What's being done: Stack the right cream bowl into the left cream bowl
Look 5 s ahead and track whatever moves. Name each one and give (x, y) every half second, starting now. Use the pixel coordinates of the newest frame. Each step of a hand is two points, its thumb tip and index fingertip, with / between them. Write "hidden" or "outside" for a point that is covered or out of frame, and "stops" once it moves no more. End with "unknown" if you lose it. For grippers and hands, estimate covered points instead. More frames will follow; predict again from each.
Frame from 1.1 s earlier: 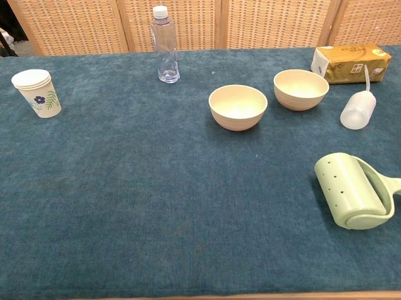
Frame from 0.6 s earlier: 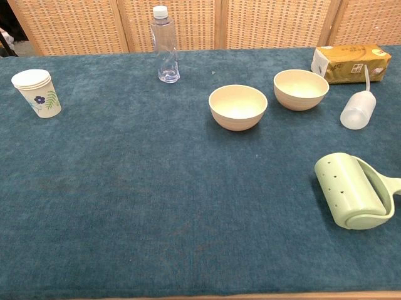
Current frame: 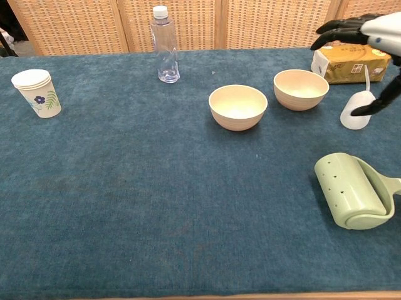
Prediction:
cream bowl: (301, 90) (301, 90) (301, 90) (298, 87) (279, 76) (243, 63) (222, 70) (229, 83) (234, 94) (237, 103) (237, 103)
five-fingered robot hand: (352, 114)/(311, 49) (322, 111)/(295, 72) (317, 108)/(302, 83) (312, 104)/(307, 91) (295, 91)/(291, 82) (262, 81)/(258, 71) (243, 87)/(238, 77) (250, 99)/(245, 90) (252, 105)/(244, 96) (254, 105)/(232, 88) (258, 105)/(222, 77)

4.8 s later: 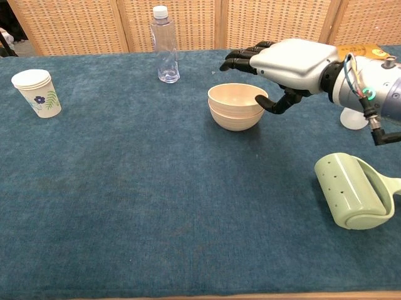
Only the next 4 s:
five-fingered robot hand: (256, 98)/(221, 69) (262, 116)/(224, 89) (264, 128)/(225, 101) (264, 134)/(226, 108) (264, 141)/(226, 115) (262, 139)/(224, 113) (264, 146)/(225, 119) (263, 142)/(223, 113) (324, 123)/(287, 60)

